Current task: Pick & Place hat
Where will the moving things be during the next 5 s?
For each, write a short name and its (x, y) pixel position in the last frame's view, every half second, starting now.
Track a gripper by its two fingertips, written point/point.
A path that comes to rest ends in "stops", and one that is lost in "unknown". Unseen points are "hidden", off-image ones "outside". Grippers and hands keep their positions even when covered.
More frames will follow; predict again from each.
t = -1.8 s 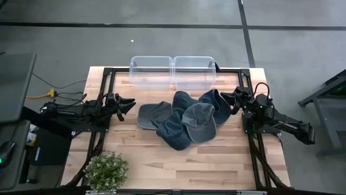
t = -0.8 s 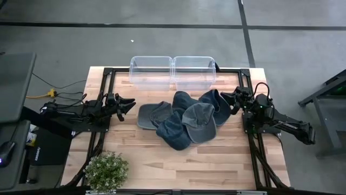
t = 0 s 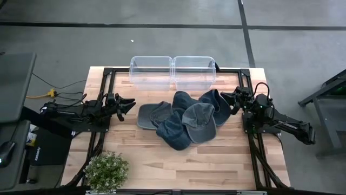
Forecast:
robot's left gripper: (135, 100)/(136, 103) (134, 98)/(135, 101) (130, 91)/(130, 94) (131, 91)/(132, 94) (141, 96)/(142, 100) (152, 96)/(154, 100) (154, 99)/(155, 104) (154, 101)/(155, 109) (156, 102)/(157, 109) (157, 104)/(159, 111) (157, 105)/(160, 110)

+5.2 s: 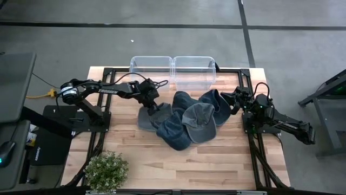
gray baseball cap: (156, 117) (154, 119) (151, 116) (146, 104) (145, 85) (149, 67) (152, 62) (150, 66) (151, 68) (153, 72) (154, 74)
robot's left gripper: (158, 107)/(159, 110) (156, 110)/(156, 110) (154, 106)/(154, 106) (149, 95)/(149, 95) (147, 68)/(147, 69) (148, 51)/(148, 51) (152, 50)/(152, 50) (153, 55)/(153, 55) (152, 55)/(153, 57) (150, 53)/(153, 58) (154, 53)/(158, 57)

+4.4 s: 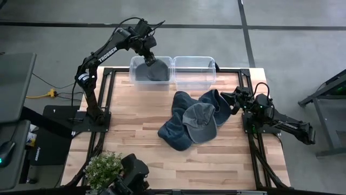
robot's left gripper: (150, 53)/(153, 58) (152, 54)/(156, 59) (158, 57)/(161, 61) (166, 71)/(168, 76) (167, 76)/(169, 81) (161, 79)/(164, 83) (156, 80)/(158, 84) (154, 83)/(157, 88) (151, 85)/(153, 89) (152, 88)/(153, 93) (160, 96)/(162, 101)

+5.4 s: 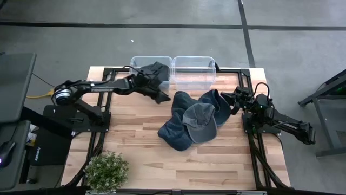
robot's left gripper: (169, 98)/(172, 100) (180, 103)/(184, 104) (182, 111)/(187, 113) (181, 113)/(186, 115) (181, 114)/(186, 115) (184, 117)/(189, 117) (185, 118)/(190, 118) (185, 119)/(190, 120) (185, 118)/(190, 118) (182, 112)/(187, 113) (185, 115)/(191, 116)

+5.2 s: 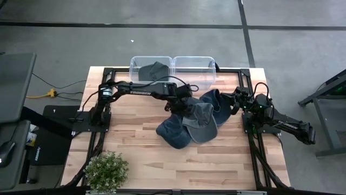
gray baseball cap: (200, 122) (200, 122) (200, 122) (200, 122) (200, 122) (200, 122) (202, 121) (203, 119) (204, 112) (205, 105) (198, 97)
robot's left gripper: (183, 117)/(189, 117) (184, 117)/(189, 121) (184, 118)/(183, 125) (187, 120)/(185, 127) (186, 119)/(184, 126) (192, 118)/(188, 124) (194, 117)/(192, 120) (191, 119)/(191, 119) (198, 110)/(198, 110) (193, 104)/(193, 104) (190, 99)/(190, 99)
robot's right gripper: (220, 94)/(220, 94) (220, 94)/(220, 94) (220, 94)/(220, 94) (220, 94)/(220, 94) (220, 94)/(220, 94) (220, 94)/(220, 94) (220, 94)/(220, 94) (220, 94)/(220, 94) (220, 94)/(220, 94) (225, 88)/(225, 88) (214, 93)/(216, 90)

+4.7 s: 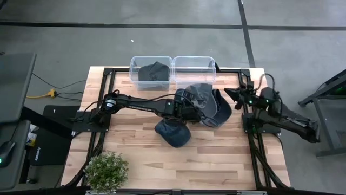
gray baseball cap: (202, 102) (198, 96) (197, 94) (198, 93) (198, 93) (198, 92) (197, 90) (197, 87) (197, 83) (198, 79) (199, 75)
robot's left gripper: (191, 102)/(191, 102) (190, 97)/(190, 97) (190, 96)/(190, 96) (190, 95)/(190, 96) (190, 95)/(190, 95) (189, 91)/(189, 93) (184, 90)/(185, 92) (184, 84)/(185, 86) (186, 86)/(188, 90) (183, 83)/(186, 91) (169, 80)/(174, 87)
robot's right gripper: (223, 89)/(223, 89) (208, 92)/(213, 88) (205, 85)/(210, 83) (203, 89)/(206, 87) (204, 89)/(204, 89) (204, 89)/(204, 89) (205, 86)/(205, 86) (205, 80)/(205, 80) (205, 78)/(205, 78) (207, 75)/(207, 75) (208, 72)/(208, 71)

